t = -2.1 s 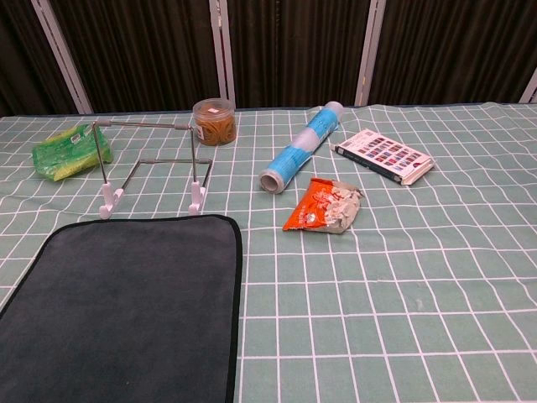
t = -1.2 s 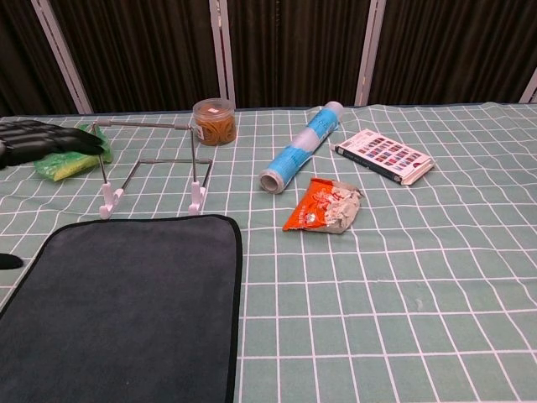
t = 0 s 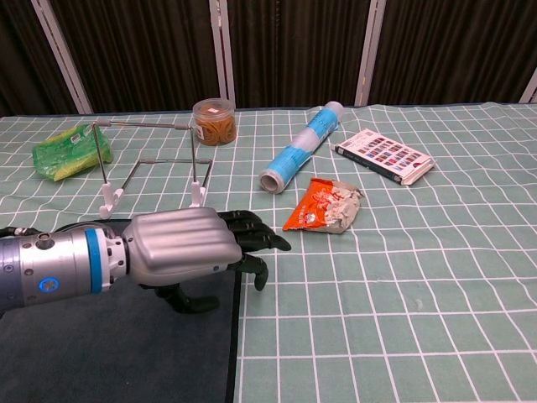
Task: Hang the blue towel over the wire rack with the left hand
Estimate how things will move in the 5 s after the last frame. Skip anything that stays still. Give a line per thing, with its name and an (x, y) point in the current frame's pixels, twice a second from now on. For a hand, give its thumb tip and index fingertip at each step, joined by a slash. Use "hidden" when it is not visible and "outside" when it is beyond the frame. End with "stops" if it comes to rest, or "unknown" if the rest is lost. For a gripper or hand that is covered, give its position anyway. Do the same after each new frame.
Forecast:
blue and grey towel: (124, 316) (124, 316) (124, 316) (122, 316) (116, 314) (94, 311) (82, 310) (73, 309) (65, 310) (62, 312) (63, 314)
left robot hand: (216, 303)/(259, 288) (220, 307)/(254, 296) (217, 307)/(237, 301) (217, 307)/(228, 302) (205, 296)/(214, 294) (119, 297)/(131, 292) (51, 305)/(65, 299) (18, 310)/(33, 304) (2, 311)/(9, 305) (0, 305)/(24, 283) (0, 296)/(63, 246)

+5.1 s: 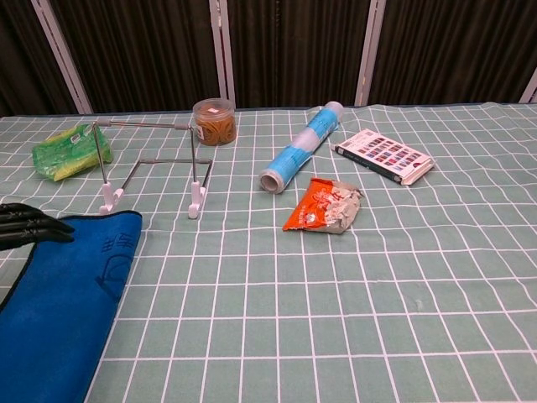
blue and grey towel: (64, 315) (64, 315) (64, 315) (64, 315) (64, 316) (64, 313) (74, 277) (90, 175) (128, 113) (145, 112) (148, 128)
left robot hand: (0, 294)/(71, 238) (17, 245)/(84, 157) (88, 227)/(120, 194) (116, 234)/(138, 211) (121, 238)/(135, 222) (115, 231)/(124, 221) (92, 182)/(103, 171) (69, 71)/(80, 53) (111, 9)/(120, 5) (133, 9)/(144, 0) (140, 41)/(153, 24)

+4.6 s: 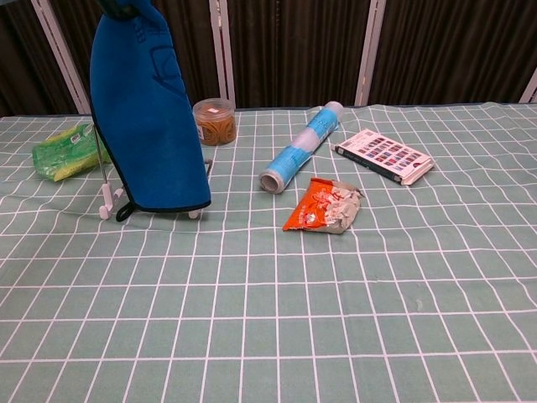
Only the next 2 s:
blue and grey towel: (148, 113) (148, 132) (150, 156) (150, 161) (149, 161)
left robot hand: (136, 12)/(147, 0) (141, 48)/(154, 30) (175, 98)/(189, 37) (176, 91)/(188, 16) outside

